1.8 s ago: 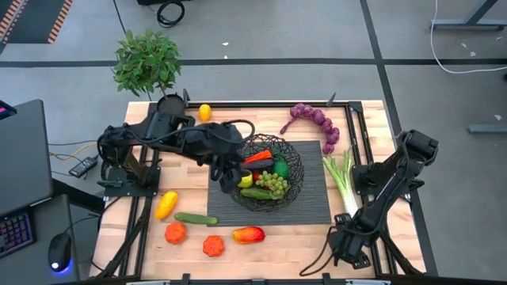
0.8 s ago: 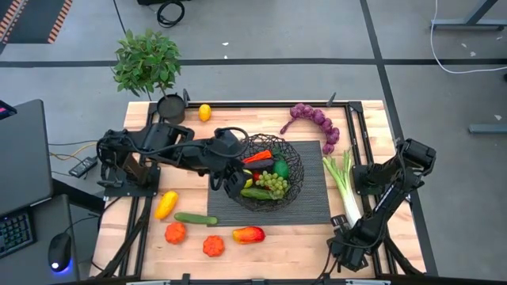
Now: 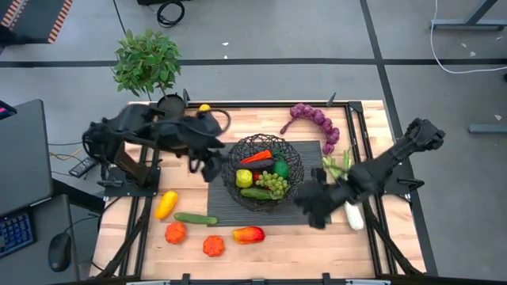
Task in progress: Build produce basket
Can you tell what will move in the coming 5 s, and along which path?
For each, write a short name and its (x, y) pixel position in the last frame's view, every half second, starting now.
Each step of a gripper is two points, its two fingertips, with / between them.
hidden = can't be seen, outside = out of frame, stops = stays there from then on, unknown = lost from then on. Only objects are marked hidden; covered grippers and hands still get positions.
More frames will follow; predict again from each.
green cucumber: (196, 219) (196, 219) (196, 219) (196, 219) (196, 219) (196, 219) (196, 219) (196, 214) (198, 212) (218, 206) (237, 199)
robot's left gripper: (224, 146)/(230, 159) (200, 137)/(205, 150) (197, 136)/(201, 150) (203, 168)/(203, 182) (198, 197)/(197, 215) (193, 206)/(193, 222) (194, 210)/(194, 225) (193, 208)/(194, 221) (193, 211)/(194, 217) (214, 207)/(212, 215) (248, 178)/(245, 186)
robot's right gripper: (299, 206)/(299, 198) (271, 173)/(275, 168) (270, 161)/(279, 155) (275, 184)/(286, 177) (290, 225)/(299, 215) (306, 247)/(313, 235) (309, 250)/(315, 237) (309, 249)/(316, 236) (311, 251)/(319, 239) (311, 248)/(319, 237) (310, 246)/(320, 237)

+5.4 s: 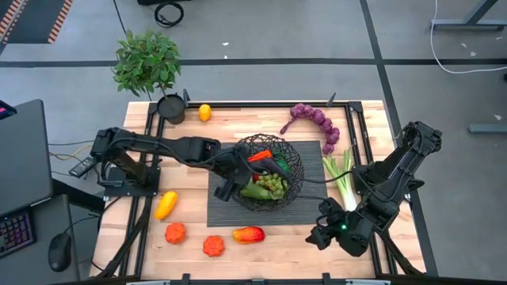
robot's left gripper: (251, 174)/(245, 186) (236, 178)/(232, 196) (219, 198)/(220, 215) (213, 201)/(216, 219) (211, 202)/(214, 220) (208, 205)/(211, 223) (202, 191)/(207, 208) (198, 213)/(201, 230) (193, 218)/(197, 235) stops
robot's right gripper: (307, 240)/(318, 234) (299, 231)/(310, 224) (282, 245)/(285, 227) (261, 252)/(261, 232) (252, 247)/(254, 225) (254, 250)/(254, 227) (282, 262)/(284, 241) (268, 250)/(270, 229) (254, 244)/(256, 224) (253, 247)/(256, 228) (250, 251)/(251, 238)

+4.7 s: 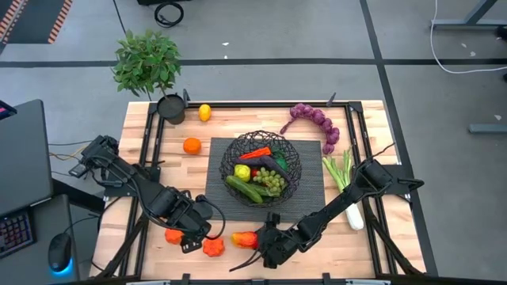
red-orange mango: (247, 240) (252, 217) (257, 194) (259, 189) stops
robot's left gripper: (193, 218)/(197, 235) (191, 215)/(195, 232) (191, 198)/(196, 214) (196, 183)/(196, 201) (209, 175)/(209, 192) (210, 173)/(210, 190) (209, 175)/(209, 192) (207, 173)/(208, 189) (206, 172)/(208, 187) (206, 169)/(209, 183) (206, 168)/(209, 182)
robot's right gripper: (254, 248)/(255, 233) (253, 250)/(254, 236) (260, 204)/(268, 193) (256, 194)/(271, 183) (280, 224)/(298, 214) (302, 230)/(319, 228) (306, 228)/(316, 224) (322, 215)/(332, 210) (342, 211)/(357, 204) stops

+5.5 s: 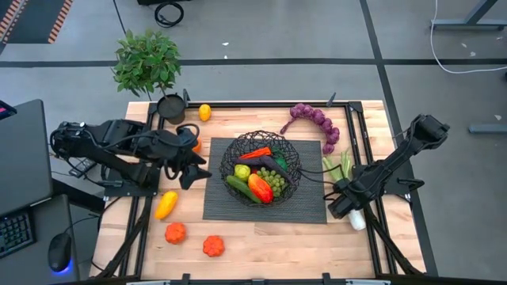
green and white celery bunch: (345, 190) (318, 179) (290, 168) (267, 160) (262, 162) (257, 164) (254, 165) stops
robot's left gripper: (206, 163)/(212, 175) (207, 156)/(214, 167) (210, 152)/(216, 163) (210, 153)/(216, 164) (210, 153)/(216, 164) (211, 153)/(216, 164) (211, 153)/(216, 165) (195, 159)/(203, 171) (198, 167)/(205, 178) (200, 163)/(209, 172) (200, 165)/(210, 173)
robot's right gripper: (346, 211)/(355, 206) (330, 198)/(335, 195) (287, 175)/(291, 170) (271, 183)/(275, 178) (264, 175)/(270, 167) (269, 185)/(275, 177) (270, 187)/(278, 180) (270, 176)/(278, 172) (302, 217)/(309, 208) (316, 219)/(323, 211) (319, 215)/(324, 207)

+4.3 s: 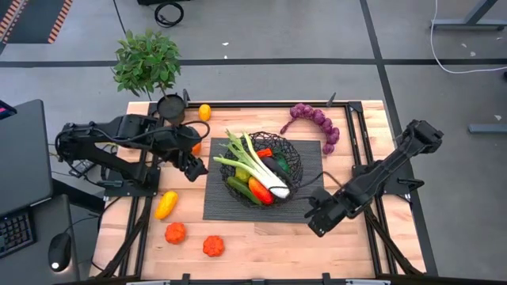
robot's left gripper: (199, 163)/(208, 173) (200, 165)/(209, 173) (200, 165)/(210, 173) (200, 165)/(210, 173) (200, 165)/(210, 173) (200, 165)/(210, 173) (200, 167)/(209, 175) (200, 167)/(209, 176) (200, 168)/(208, 177) (182, 195)/(190, 207) (173, 202)/(185, 212)
robot's right gripper: (315, 224)/(323, 215) (317, 216)/(323, 207) (318, 212)/(323, 204) (316, 209)/(320, 200) (318, 208)/(323, 200) (315, 211)/(320, 203) (313, 213)/(319, 206) (312, 215)/(318, 208) (308, 218)/(314, 211) (299, 223)/(304, 216) (298, 223)/(303, 213)

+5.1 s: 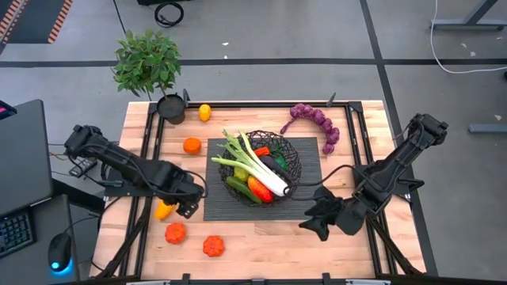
yellow mango: (166, 205) (169, 205) (173, 206) (190, 195) (217, 178) (239, 167) (245, 182) (249, 195) stops
robot's left gripper: (170, 202)/(182, 211) (159, 205)/(173, 211) (164, 206)/(178, 210) (185, 203)/(194, 206) (224, 165)/(233, 170) (238, 172)/(248, 178) (233, 178)/(247, 186) (193, 202)/(206, 216) (176, 224)/(186, 241) (168, 231)/(178, 247) (163, 222)/(176, 236)
robot's right gripper: (300, 225)/(305, 214) (300, 228)/(305, 217) (300, 225)/(305, 215) (298, 222)/(303, 211) (297, 206)/(302, 199) (297, 204)/(302, 197) (298, 207)/(302, 200) (297, 206)/(301, 199) (299, 210)/(303, 202) (304, 217)/(307, 209) (304, 216)/(307, 208)

